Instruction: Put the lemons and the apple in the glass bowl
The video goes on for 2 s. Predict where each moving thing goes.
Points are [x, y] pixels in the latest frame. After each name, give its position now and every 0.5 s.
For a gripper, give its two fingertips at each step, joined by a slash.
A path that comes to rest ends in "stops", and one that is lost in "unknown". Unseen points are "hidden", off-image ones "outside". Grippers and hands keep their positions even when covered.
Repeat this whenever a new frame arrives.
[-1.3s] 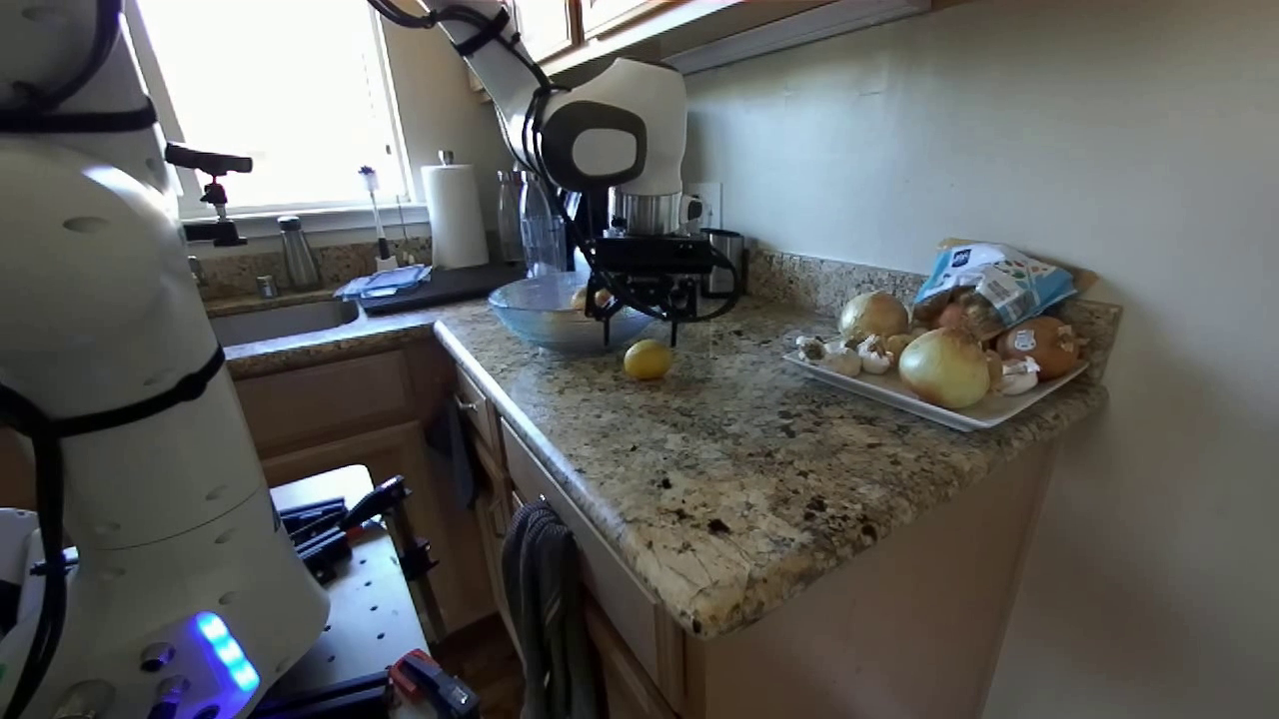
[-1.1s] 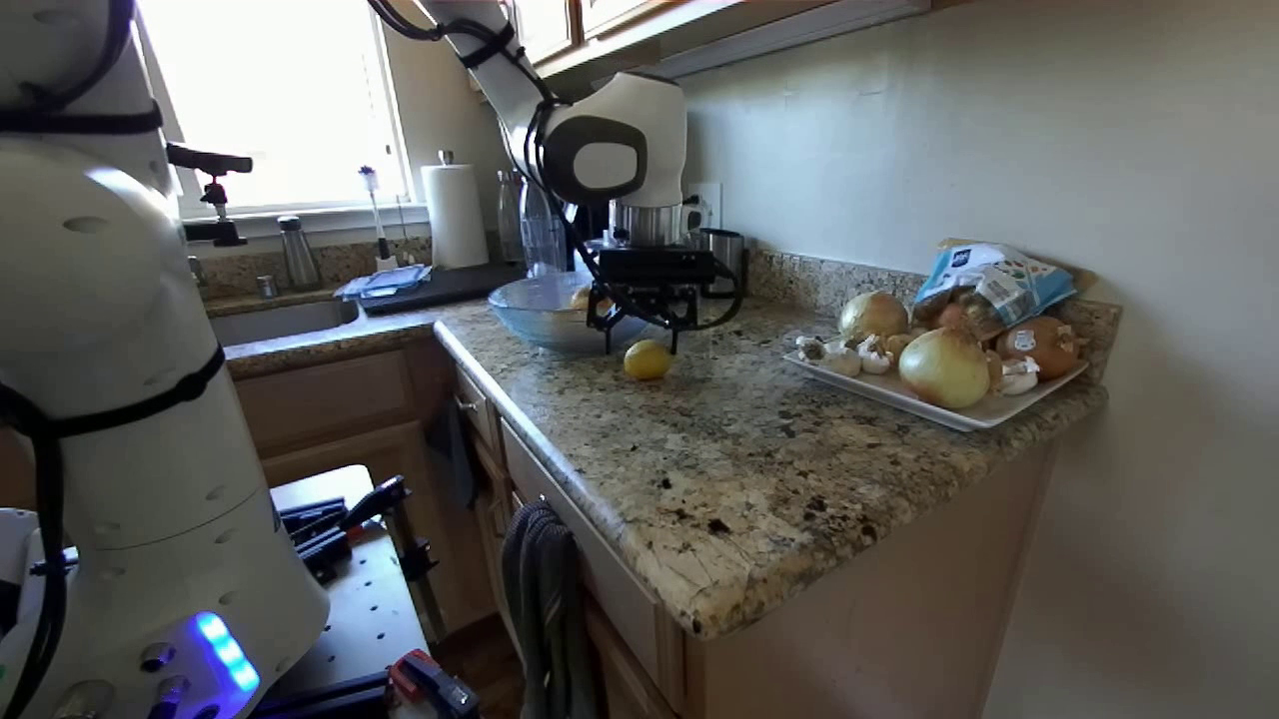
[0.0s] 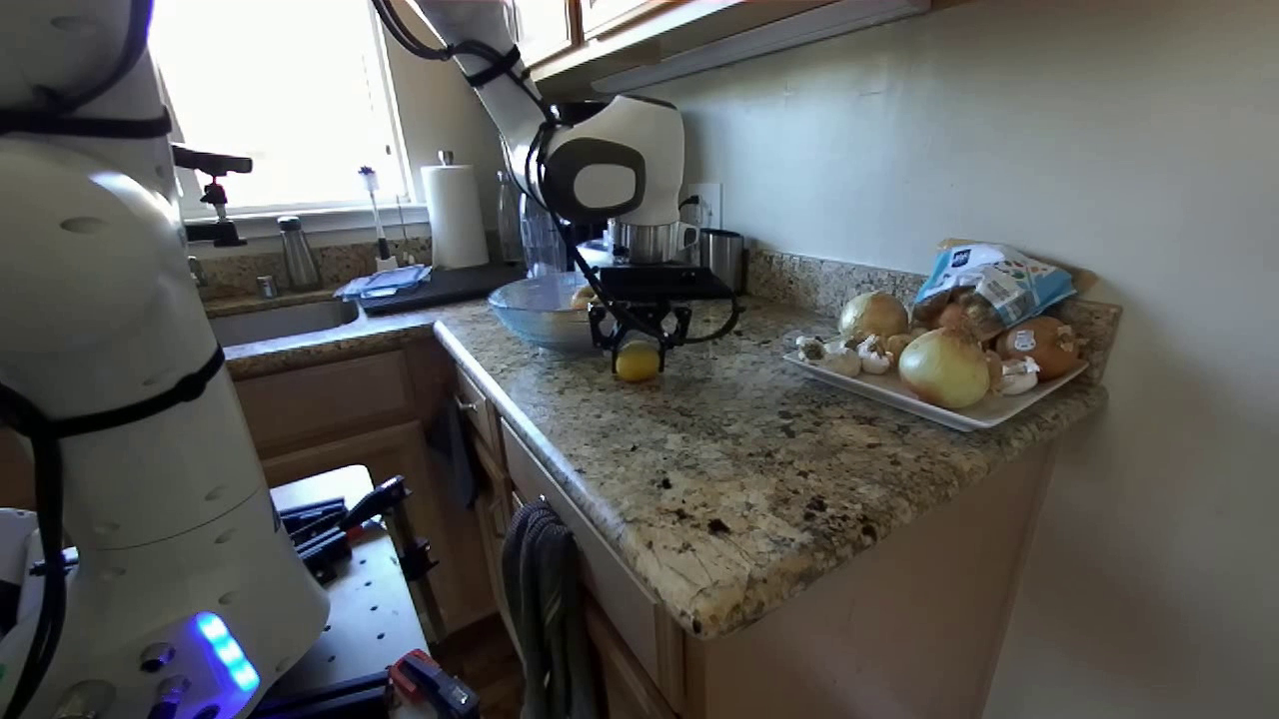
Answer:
yellow lemon: [637, 362] [644, 339] [653, 284] [617, 253] [593, 296]
gripper: [658, 369]/[618, 370] [666, 348]/[626, 353] [674, 286]/[637, 300] [635, 248]/[603, 265] [605, 285]/[571, 299]

